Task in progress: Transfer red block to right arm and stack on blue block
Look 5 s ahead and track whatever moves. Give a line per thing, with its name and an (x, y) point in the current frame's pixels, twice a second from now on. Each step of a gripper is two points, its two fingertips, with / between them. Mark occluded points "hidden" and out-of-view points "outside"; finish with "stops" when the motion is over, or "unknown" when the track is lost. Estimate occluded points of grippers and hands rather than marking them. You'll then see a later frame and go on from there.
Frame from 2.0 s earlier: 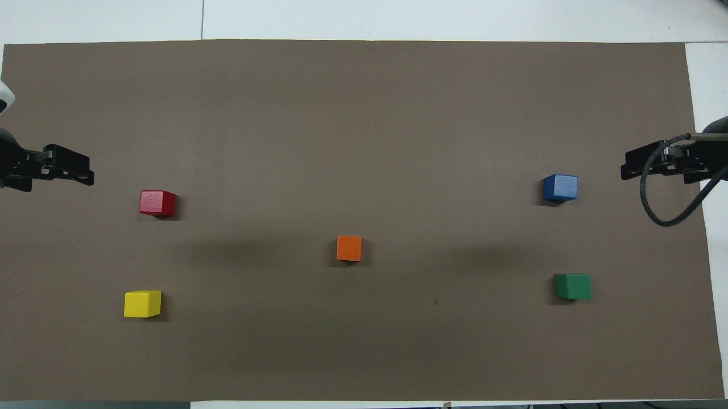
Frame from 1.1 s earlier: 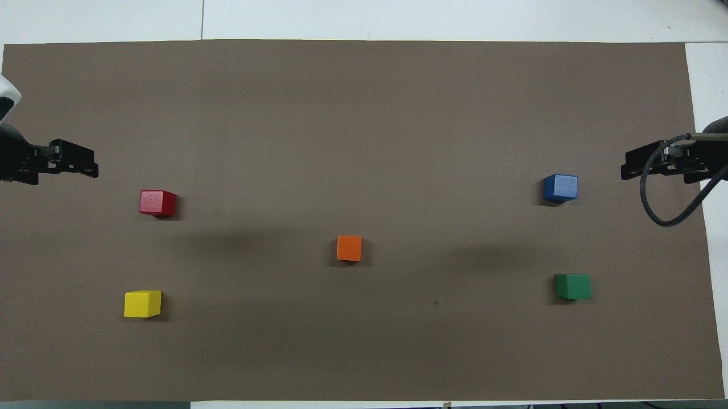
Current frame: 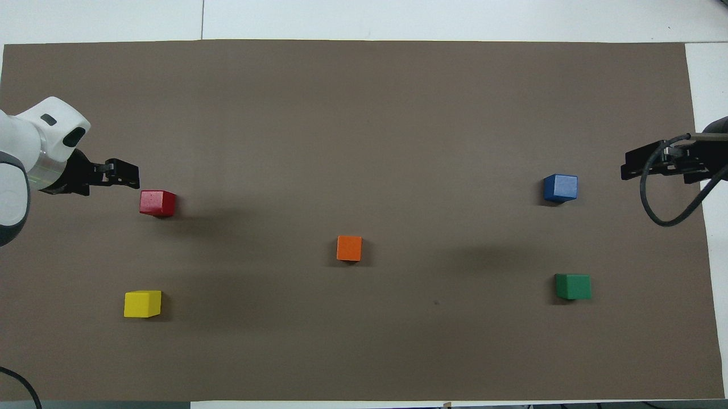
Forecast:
red block: (158, 203) (158, 203) (158, 203) (158, 203) (156, 205) (159, 199) (192, 184) (239, 169) (283, 174) (345, 191) (371, 195)
robot's left gripper: (135, 182)/(88, 189) (154, 190)/(111, 196) (168, 195)/(127, 198) (174, 198)/(134, 199) (171, 203)/(142, 204) (173, 196)/(151, 205) (201, 170)/(186, 194) (248, 148)/(245, 180) (289, 159)/(290, 192) (350, 174)/(353, 207) (392, 181)/(401, 215)
robot's right gripper: (685, 177)/(626, 173) (685, 177)/(626, 173) (699, 180)/(640, 174) (698, 180)/(638, 174) (698, 180)/(638, 174) (649, 167)/(602, 163) (553, 168)/(551, 164) (499, 160)/(530, 147) (458, 193)/(502, 175) (423, 199)/(465, 183) (396, 194)/(432, 179)

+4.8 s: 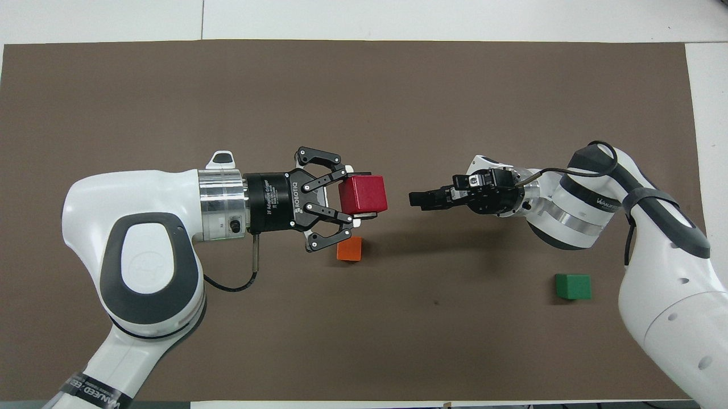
red block: (363, 194) (381, 196) (392, 195) (396, 188) (403, 187) (402, 187) (394, 186) (396, 173) (476, 158) (549, 153) (595, 150)
robot's left gripper: (370, 176)/(375, 210) (397, 179)/(408, 212) (393, 176)/(405, 208) (394, 170)/(406, 200) (404, 170)/(415, 200) (403, 167)/(416, 203) (380, 155)/(401, 206) (304, 148)/(320, 198) (219, 165)/(220, 216) (167, 176)/(142, 213) (120, 197)/(71, 215)
robot's right gripper: (410, 197)/(450, 182) (390, 192)/(425, 177) (390, 191)/(424, 177) (381, 194)/(413, 181) (382, 189)/(402, 181) (380, 189)/(398, 181) (374, 185)/(392, 178) (377, 173)/(389, 165) (461, 163)/(456, 150) (576, 148)/(549, 143) (609, 139)/(577, 141)

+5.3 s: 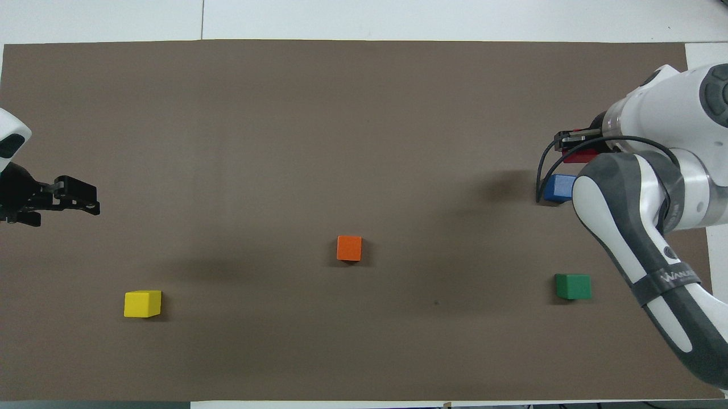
red block: (582, 151) (578, 172) (579, 184) (575, 189) (576, 187) (574, 181) stops
robot's left gripper: (93, 208)/(37, 219) (101, 205)/(43, 211) (104, 206)/(45, 212) (82, 203)/(22, 211) (84, 190)/(24, 199) (95, 181)/(37, 188) stops
robot's right gripper: (590, 145)/(561, 146) (587, 170)/(560, 170) (588, 183)/(562, 181) (581, 187)/(557, 185) (584, 187)/(559, 185) (582, 180)/(557, 176) (581, 178)/(557, 175) (579, 176)/(555, 173) (581, 177)/(554, 173) (590, 180)/(549, 174) (620, 172)/(570, 165)

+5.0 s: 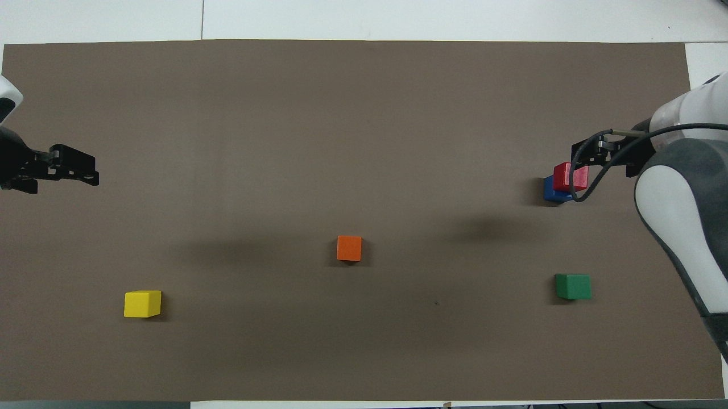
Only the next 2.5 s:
robot's right gripper: (625, 171)/(574, 164) (669, 189)/(609, 182) (676, 184)/(617, 182) (685, 181)/(624, 181) (691, 172)/(629, 172) (691, 171)/(629, 172)

